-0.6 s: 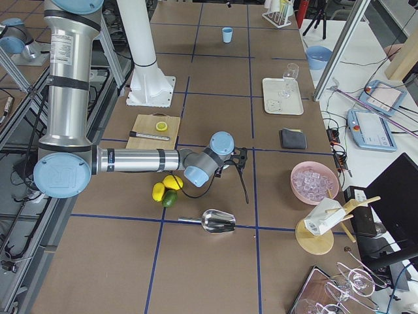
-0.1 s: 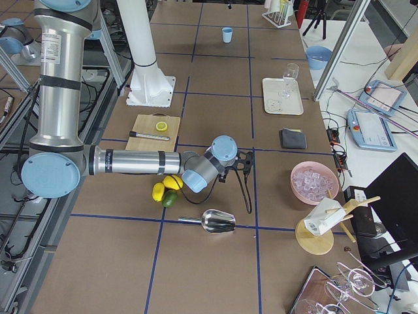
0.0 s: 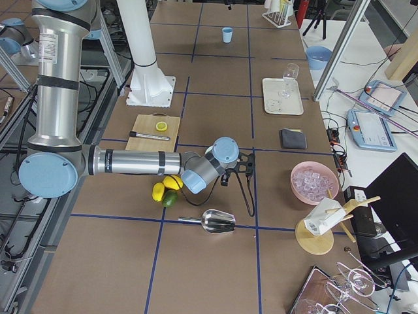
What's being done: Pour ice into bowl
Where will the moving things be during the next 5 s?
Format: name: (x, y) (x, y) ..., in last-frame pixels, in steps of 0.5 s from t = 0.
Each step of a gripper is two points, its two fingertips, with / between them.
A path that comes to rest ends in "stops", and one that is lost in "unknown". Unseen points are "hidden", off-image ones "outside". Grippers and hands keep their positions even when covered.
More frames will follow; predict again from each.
robot's left gripper: (234, 4)/(230, 9) outside/(236, 3) outside outside outside outside outside stops
robot's right gripper: (229, 159)/(226, 179) (237, 174)/(236, 194) (238, 181)/(239, 202) (233, 178)/(234, 199) (230, 181)/(231, 202) (231, 179)/(232, 201) (226, 179)/(227, 200) (223, 180)/(222, 202) stops

